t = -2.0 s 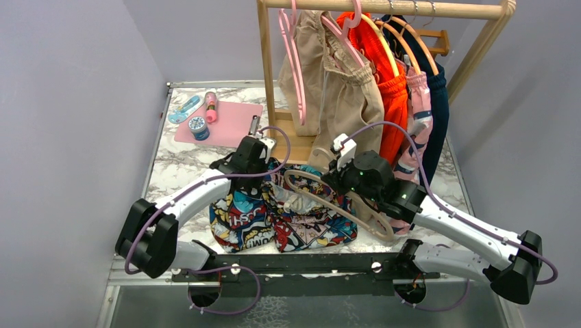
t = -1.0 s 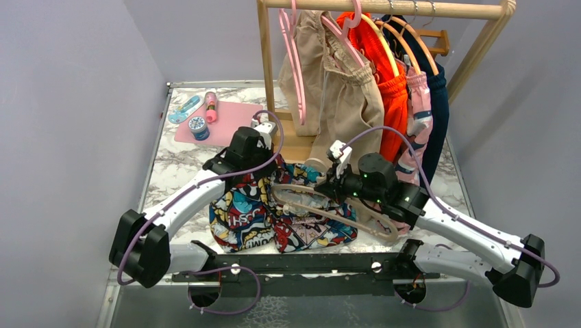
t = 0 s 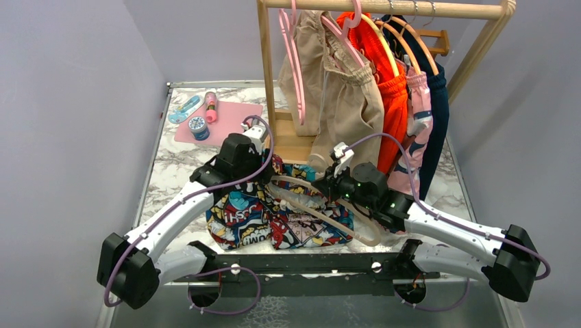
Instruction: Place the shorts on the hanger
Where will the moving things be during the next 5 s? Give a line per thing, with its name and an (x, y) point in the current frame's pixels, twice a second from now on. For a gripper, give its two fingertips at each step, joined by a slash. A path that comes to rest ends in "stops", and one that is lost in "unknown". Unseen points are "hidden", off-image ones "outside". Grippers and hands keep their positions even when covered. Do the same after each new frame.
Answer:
colorful comic-print shorts: (277, 207) (277, 207) (277, 206) (277, 205) (275, 204) (274, 202) (272, 201) (270, 200) (267, 198) (263, 195) (262, 193)
beige plastic hanger: (324, 201) (324, 201) (324, 201) (324, 201) (318, 198) (312, 194) (307, 191) (304, 193) (285, 187) (273, 182) (278, 186)
robot's left gripper: (256, 166)/(273, 171) (254, 162)/(270, 174) (264, 161)/(276, 174) (265, 166)/(270, 171) (257, 166)/(257, 166) (250, 174)/(250, 174) (248, 162)/(249, 162) (246, 160)/(247, 160) (254, 154)/(254, 154) (257, 158)/(257, 158) (239, 146)/(239, 146)
robot's right gripper: (314, 180)/(314, 180) (314, 180)/(315, 180) (314, 181)/(315, 180) (314, 182)/(314, 182) (317, 181)/(317, 180) (308, 187)/(309, 187) (301, 175)/(302, 174) (301, 179)/(302, 179) (277, 185)/(277, 184) (264, 172)/(265, 172) (283, 176)/(283, 175)

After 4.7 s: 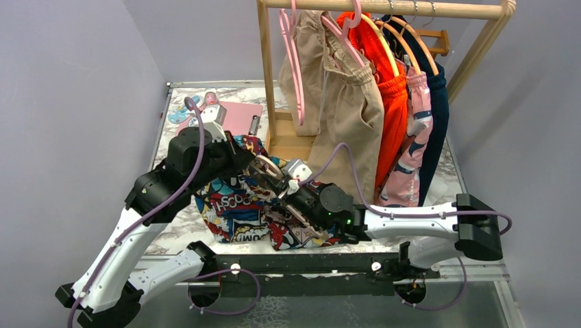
colorful comic-print shorts: (261, 193) (263, 194) (265, 195) (266, 195) (266, 195) (264, 195) (262, 195) (264, 193) (261, 189) (256, 183) (254, 172)
beige plastic hanger: (269, 181) (285, 189) (302, 198) (314, 194) (316, 188) (321, 186) (309, 183) (289, 174) (274, 171) (262, 168) (261, 160)
robot's left gripper: (252, 155)/(252, 155) (237, 146)/(237, 146) (234, 137)/(234, 137) (235, 137)/(236, 137) (233, 134)/(233, 134) (224, 134)/(224, 134) (228, 135)/(228, 135) (236, 138)/(237, 138) (239, 142)/(239, 142) (255, 148)/(256, 148) (257, 148)/(259, 147)
robot's right gripper: (263, 173)/(263, 172) (297, 173)/(297, 173) (290, 184)/(291, 184) (306, 183)/(306, 182) (309, 179)/(310, 178) (323, 176)/(323, 175) (297, 174)/(298, 173) (281, 162)/(282, 161) (268, 158)/(268, 157) (256, 158)/(256, 157) (254, 151)/(255, 150)

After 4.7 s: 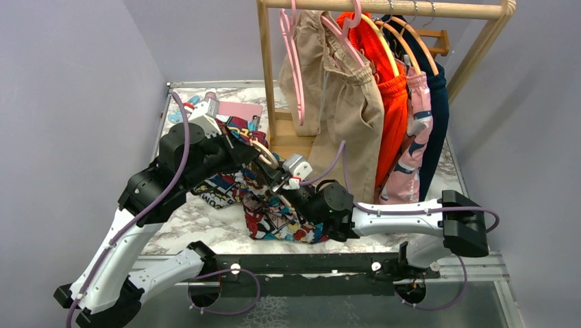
colorful comic-print shorts: (255, 178) (252, 167) (250, 150) (252, 139) (265, 154) (279, 169) (279, 171) (279, 170) (277, 171) (275, 171) (273, 164)
beige plastic hanger: (260, 163) (262, 158) (278, 147) (298, 141) (306, 153) (315, 165) (314, 167) (314, 166) (309, 165) (303, 164) (308, 161)
robot's left gripper: (257, 150)/(258, 150) (249, 146)/(267, 146) (230, 135)/(251, 141) (175, 130)/(196, 137) (210, 117)/(231, 138) (256, 130)/(272, 150) (251, 137)/(266, 152) (254, 138)/(273, 149) (268, 145)/(268, 145) (277, 160)/(277, 160) (261, 161)/(272, 185)
robot's right gripper: (254, 155)/(255, 155) (256, 147)/(257, 146) (268, 138)/(269, 137) (340, 133)/(341, 132) (352, 153)/(353, 152) (324, 158)/(325, 157) (321, 158)/(322, 157) (321, 158)/(322, 157) (319, 157)/(319, 156) (310, 154)/(311, 153) (312, 150)/(313, 150)

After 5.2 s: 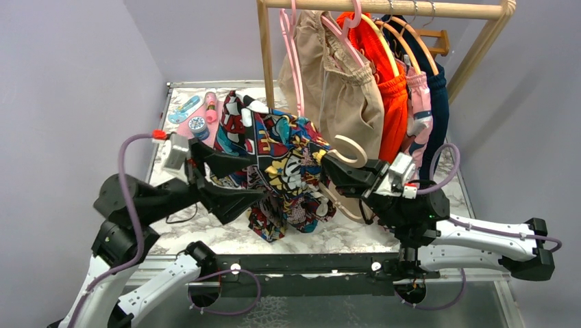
colorful comic-print shorts: (272, 161) (294, 170) (287, 199) (281, 203) (276, 206) (275, 203) (276, 204) (277, 208) (277, 211) (275, 214) (273, 216)
beige plastic hanger: (310, 159) (332, 169) (329, 195) (317, 198) (305, 198) (307, 195) (312, 196) (313, 198) (311, 201) (308, 202) (305, 203)
robot's left gripper: (253, 160)/(264, 190) (239, 121)/(255, 168) (256, 115)/(277, 146) (194, 134)/(227, 124) (193, 128)/(228, 136) (240, 142)/(259, 181) (279, 155)/(286, 190) (294, 171)/(295, 206) (290, 172)/(291, 203) (294, 182)/(294, 198) (294, 197)/(294, 198)
robot's right gripper: (319, 148)/(319, 148) (344, 159)/(344, 158) (330, 185)/(331, 184) (316, 189)/(316, 188) (302, 187)/(302, 187) (303, 185)/(303, 184) (309, 188)/(309, 187) (309, 189)/(309, 188) (304, 193)/(304, 192) (302, 193)/(302, 192) (300, 197)/(302, 191)

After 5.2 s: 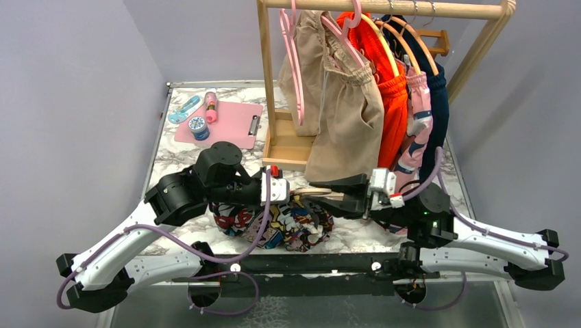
colorful comic-print shorts: (272, 217) (272, 218) (272, 219) (272, 224) (272, 223) (271, 220) (265, 219) (259, 218) (252, 209) (244, 202) (243, 202)
beige plastic hanger: (303, 204) (300, 205) (297, 206) (294, 201) (286, 197) (288, 194) (271, 189) (250, 184) (238, 171) (233, 163) (234, 164)
robot's left gripper: (290, 197)/(290, 199) (288, 198)/(289, 202) (293, 192)/(293, 206) (297, 203)/(297, 205) (288, 197)/(288, 199) (290, 189)/(291, 191) (292, 194)/(293, 196) (247, 190)/(248, 191) (232, 177)/(234, 179) (230, 169)/(232, 171) (234, 172)/(236, 174)
robot's right gripper: (306, 195)/(309, 184) (310, 187)/(310, 186) (307, 187)/(307, 186) (303, 187)/(303, 186) (300, 199)/(305, 174) (298, 211)/(306, 181) (300, 201)/(317, 184) (329, 194)/(343, 181) (301, 203)/(324, 193) (295, 189)/(317, 185) (300, 182)/(317, 180)

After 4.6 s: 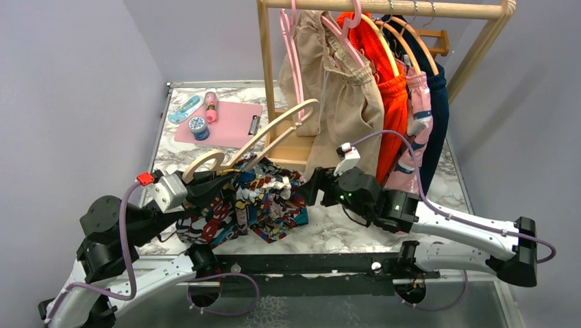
colorful comic-print shorts: (243, 201) (243, 203) (243, 204) (243, 205) (246, 206) (254, 208) (262, 209) (266, 208) (271, 207) (272, 202) (276, 191)
beige plastic hanger: (232, 162) (234, 165) (235, 167) (236, 170) (241, 174) (253, 184) (258, 193) (260, 196) (263, 199) (272, 191) (270, 179)
robot's left gripper: (231, 169)/(232, 171) (235, 173)/(236, 175) (232, 174)/(234, 176) (231, 174)/(232, 177) (233, 178)/(234, 180) (246, 188)/(247, 190) (249, 198)/(250, 200) (251, 202)/(252, 204) (256, 201)/(257, 203) (266, 197)/(267, 198) (265, 177)/(266, 179)
robot's right gripper: (298, 188)/(318, 185) (300, 181)/(316, 180) (295, 187)/(306, 186) (295, 191)/(302, 190) (306, 181)/(306, 181) (327, 168)/(327, 168) (350, 164)/(350, 164) (356, 162)/(356, 162) (357, 156)/(358, 156) (334, 153)/(334, 153) (296, 159)/(296, 159)

